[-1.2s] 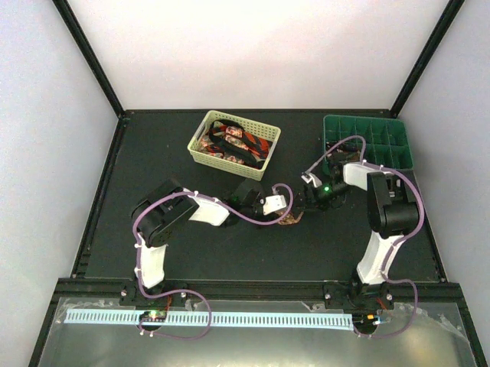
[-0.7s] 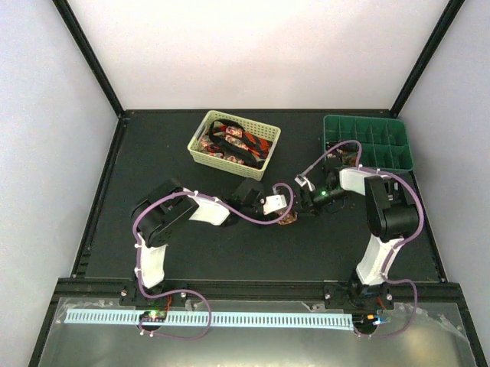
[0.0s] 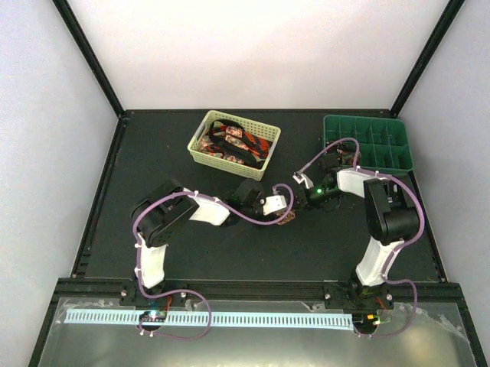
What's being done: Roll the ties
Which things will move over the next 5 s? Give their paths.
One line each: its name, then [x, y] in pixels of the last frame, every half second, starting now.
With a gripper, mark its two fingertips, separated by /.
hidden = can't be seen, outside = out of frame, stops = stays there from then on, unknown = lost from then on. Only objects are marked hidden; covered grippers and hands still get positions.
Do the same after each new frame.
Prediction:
rolled brown patterned tie: [285, 216] [284, 217] [292, 204] [299, 191] [323, 167] [354, 155] [372, 149] [368, 155] stops
left gripper: [288, 211]/[285, 222] [282, 211]/[265, 236] [277, 215]/[259, 235] [271, 219]/[252, 233] [265, 219]/[245, 230] [262, 219]/[243, 229] [261, 218]/[242, 227] [261, 216]/[242, 224] [260, 216]/[241, 223] [256, 195]/[236, 208] [222, 166]/[204, 186]
right gripper: [295, 211]/[292, 206] [293, 212]/[290, 206] [300, 202]/[297, 195] [308, 192]/[304, 184] [331, 172]/[327, 162] [360, 161]/[357, 151] [376, 155]/[375, 145] [371, 159]/[370, 150] [369, 160]/[368, 152] [377, 146]/[373, 137] [377, 141]/[365, 125]

